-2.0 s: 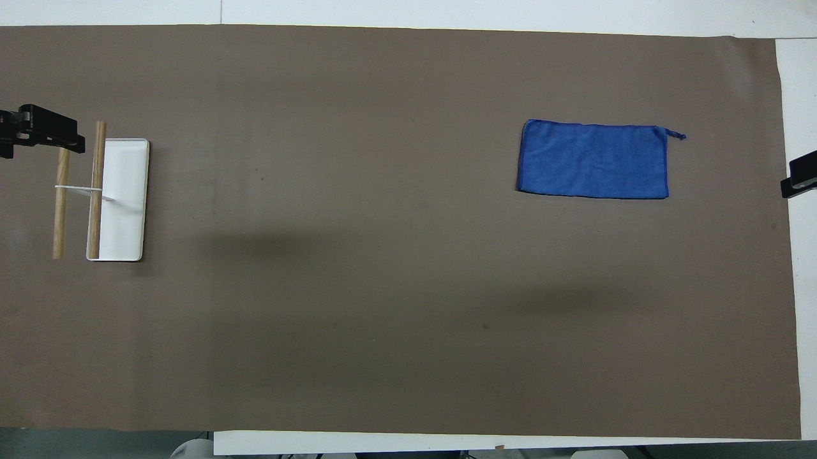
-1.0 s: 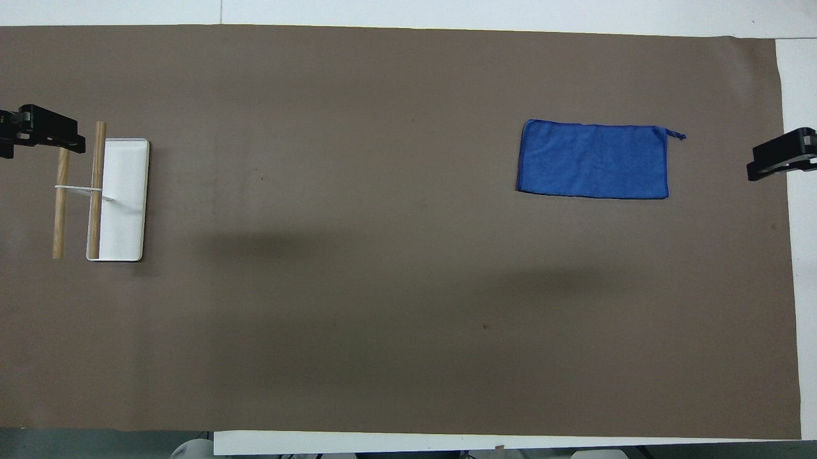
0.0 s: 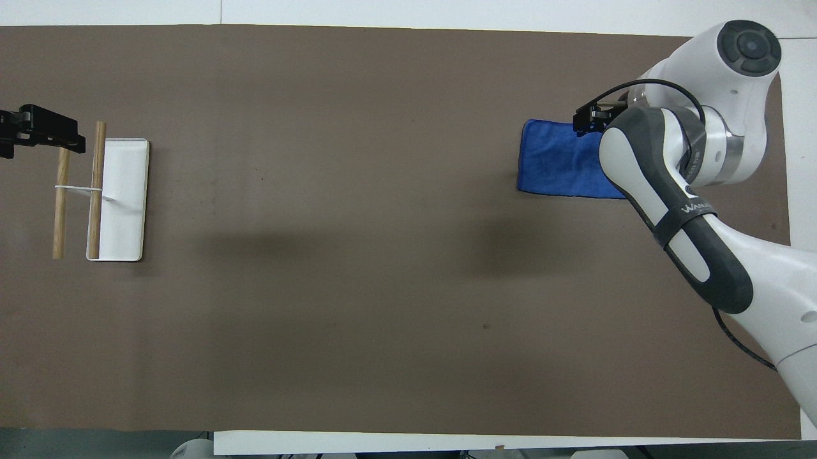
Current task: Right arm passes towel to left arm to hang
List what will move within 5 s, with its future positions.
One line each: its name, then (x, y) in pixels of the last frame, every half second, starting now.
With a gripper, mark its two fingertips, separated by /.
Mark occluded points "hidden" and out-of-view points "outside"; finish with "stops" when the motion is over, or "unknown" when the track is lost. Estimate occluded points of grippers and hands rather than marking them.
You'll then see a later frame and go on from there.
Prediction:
blue towel: (594, 159) (594, 159) (595, 158) (592, 160) (578, 156) (522, 146) (445, 128) (376, 120) (348, 133) (323, 143) (323, 143)
robot's left gripper: (72, 144)/(4, 150) (74, 144)/(6, 149) (74, 144)/(6, 149) (74, 144)/(6, 149) (74, 144)/(6, 149) (75, 144)/(6, 149) (102, 131)/(40, 151) (170, 102)/(133, 157) (197, 77)/(183, 142) (266, 84)/(255, 146) (292, 86)/(284, 141)
robot's right gripper: (625, 134)/(578, 132) (614, 147)/(571, 148) (612, 152)/(576, 153) (593, 157)/(586, 157) (589, 147)/(582, 146) (530, 130)/(524, 124) (468, 107)/(464, 98) (398, 100)/(397, 89) (373, 117)/(372, 106) (343, 128)/(342, 118) (345, 126)/(344, 116)

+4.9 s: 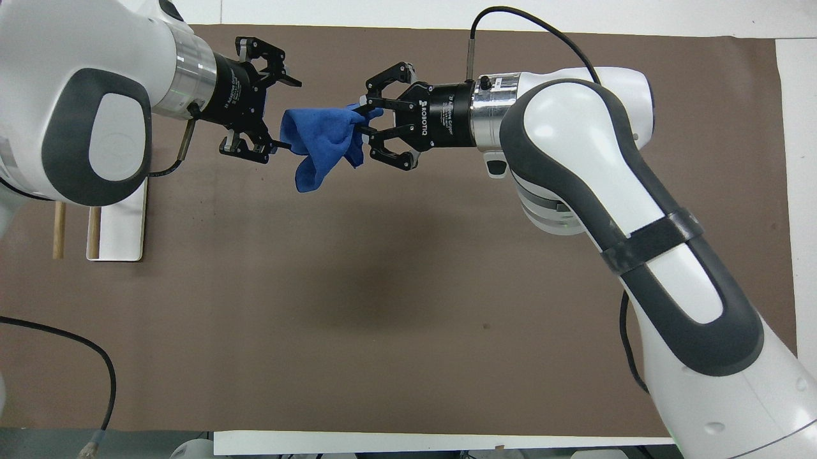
blue towel: (323, 143) (325, 143) (329, 142) (333, 146) (326, 135) (304, 144) (242, 150) (192, 144) (158, 147) (128, 150) (100, 152)
robot's left gripper: (291, 85)/(282, 142) (302, 91)/(296, 143) (313, 117)/(311, 132) (312, 124)/(312, 125) (310, 123)/(310, 125) (291, 121)/(290, 122) (219, 123)/(219, 124) (164, 120)/(164, 121) (119, 128)/(119, 129) (85, 130)/(86, 131) (53, 132)/(53, 133)
robot's right gripper: (345, 127)/(344, 116) (345, 126)/(345, 115) (345, 126)/(344, 116) (348, 137)/(345, 104) (378, 152)/(363, 89) (471, 140)/(429, 105) (624, 129)/(565, 120) (705, 122)/(640, 119) (726, 120)/(659, 119) (774, 133)/(703, 132) (763, 151)/(693, 152)

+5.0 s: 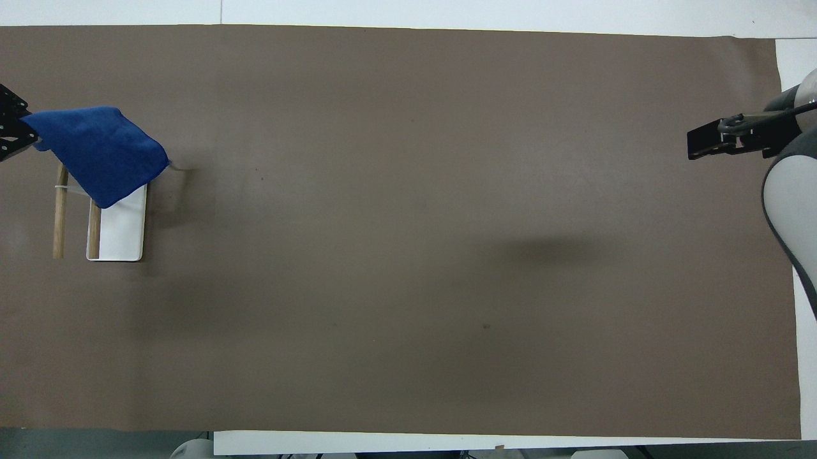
blue towel: (101, 152) (77, 149) (71, 146) (71, 148) (67, 144) (68, 146) (72, 152) (73, 156) (72, 157) (71, 162) (83, 169)
robot's left gripper: (54, 132)/(54, 133) (17, 130)/(18, 131) outside outside outside outside (3, 139)/(2, 140) (6, 155)/(5, 156) (6, 172)/(6, 173) (6, 178)/(6, 179) (0, 187)/outside

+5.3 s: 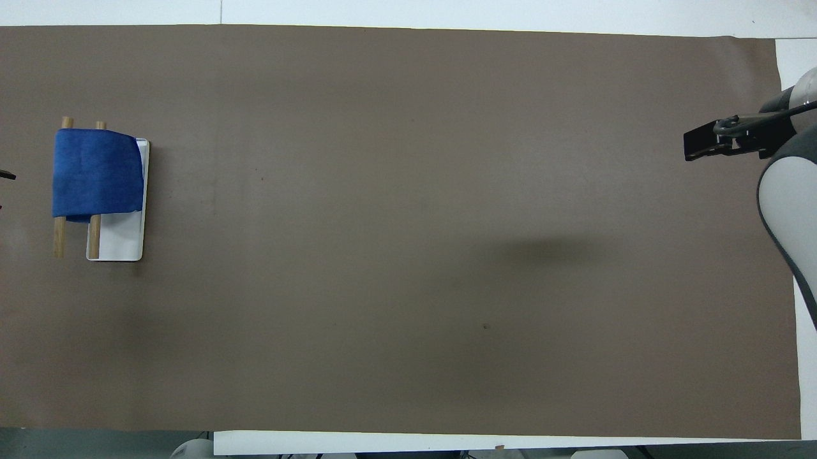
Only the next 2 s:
robot's left gripper: outside outside (73, 134)/(12, 158) (62, 129)/outside (69, 135)/(0, 135)

